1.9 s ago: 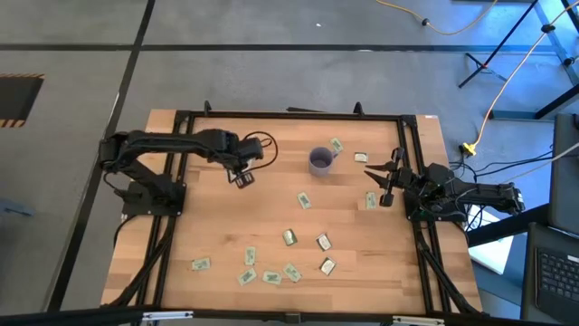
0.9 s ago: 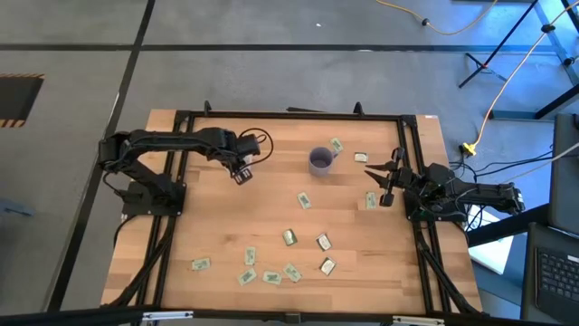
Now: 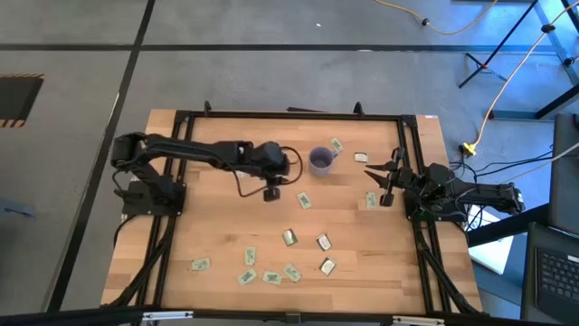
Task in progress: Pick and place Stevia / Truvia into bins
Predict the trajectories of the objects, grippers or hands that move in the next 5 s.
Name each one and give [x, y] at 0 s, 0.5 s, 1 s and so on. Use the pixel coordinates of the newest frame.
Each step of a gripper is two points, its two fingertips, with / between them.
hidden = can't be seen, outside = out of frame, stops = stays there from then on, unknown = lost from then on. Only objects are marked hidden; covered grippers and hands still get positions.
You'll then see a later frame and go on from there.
green sweetener packet: [304, 200] [304, 200] [303, 200] [301, 200] [300, 200] hidden hidden hidden hidden hidden [237, 168]
robot's left gripper: [287, 176]/[288, 181] [300, 191]/[300, 197] [302, 195]/[301, 200] [301, 196]/[301, 199] [295, 194]/[295, 194] [254, 159]/[254, 159] [229, 157]/[229, 158] [233, 159]/[233, 160] [244, 163]/[246, 166] [277, 193]/[276, 198] [286, 227]/[284, 232]

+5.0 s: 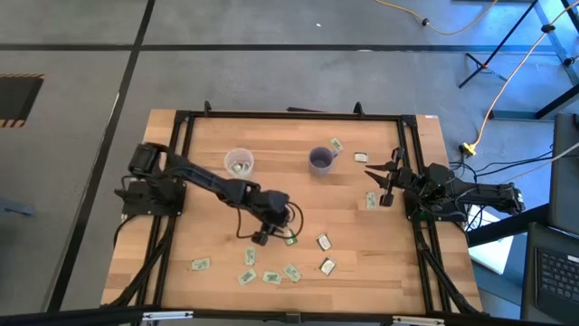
green sweetener packet: [289, 237] [289, 237] [289, 237] [289, 237] [285, 228] [272, 197] hidden [244, 168] hidden hidden hidden
robot's left gripper: [286, 227]/[284, 232] [290, 233]/[287, 237] [289, 232]/[287, 236] [288, 233]/[287, 235] [287, 231]/[287, 232] [261, 177]/[261, 178] [238, 157]/[238, 158] [237, 161]/[238, 162] [238, 164]/[238, 165] [242, 159]/[243, 163] [249, 201]/[249, 207]

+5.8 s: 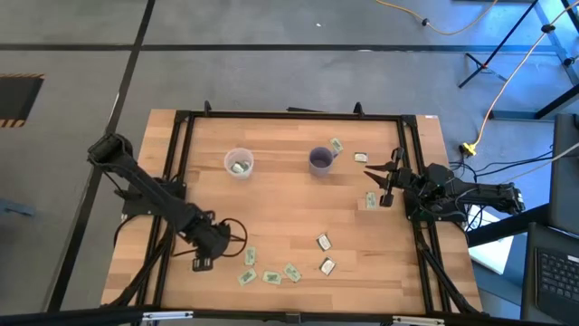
robot's left gripper: [212, 245]/[212, 252] [212, 255]/[212, 262] [208, 257]/[208, 264] [206, 261]/[206, 265] [205, 262]/[205, 262] [220, 251]/[220, 251] [245, 179]/[245, 179] [247, 163]/[247, 163] [240, 158]/[240, 158] [241, 163]/[241, 163] [243, 161]/[245, 163]

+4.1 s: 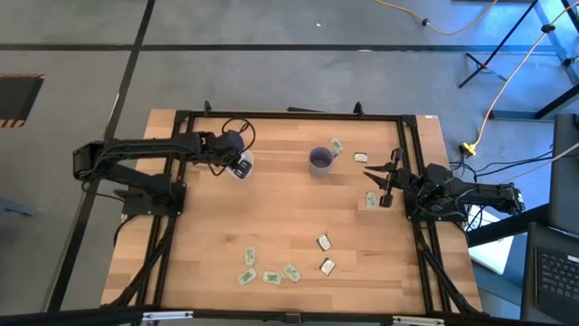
green sweetener packet: [251, 255] [251, 255] [251, 255] [251, 255] [251, 255] [251, 255] [251, 255] [251, 253] [250, 253] [257, 203] [242, 158]
robot's left gripper: [240, 158]/[240, 159] [240, 163]/[241, 164] [246, 165]/[248, 168] [260, 220]/[258, 224] [257, 244]/[255, 248] [256, 245]/[254, 250] [254, 245]/[252, 251] [252, 245]/[251, 248] [251, 247]/[251, 247] [257, 191]/[257, 191] [238, 161]/[238, 161]

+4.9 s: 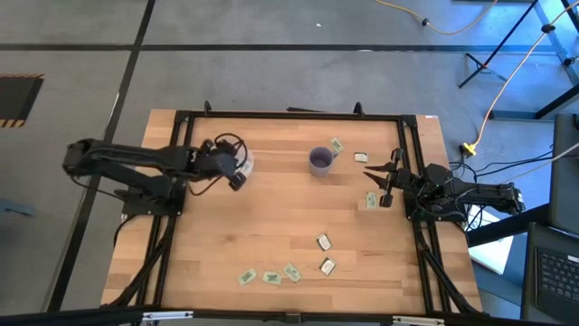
robot's left gripper: [238, 161]/[238, 161] [238, 161]/[238, 161] [243, 161]/[243, 161] [243, 162]/[244, 162] [250, 164]/[252, 167] [264, 225]/[261, 231] [258, 264]/[254, 269] [255, 269]/[252, 273] [255, 268]/[252, 271] [256, 266]/[256, 266] [261, 255]/[261, 255]

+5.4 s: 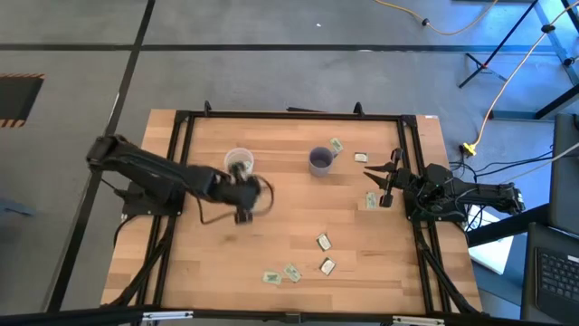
robot's left gripper: [255, 195]/[255, 195] [237, 151]/[237, 151] [241, 152]/[241, 152] [244, 158]/[244, 159] [244, 161]/[244, 161] [243, 159]/[245, 162] [274, 209]/[272, 213] [274, 255]/[270, 260] [272, 269]/[268, 274] [267, 266]/[265, 270] [265, 259]/[264, 260]

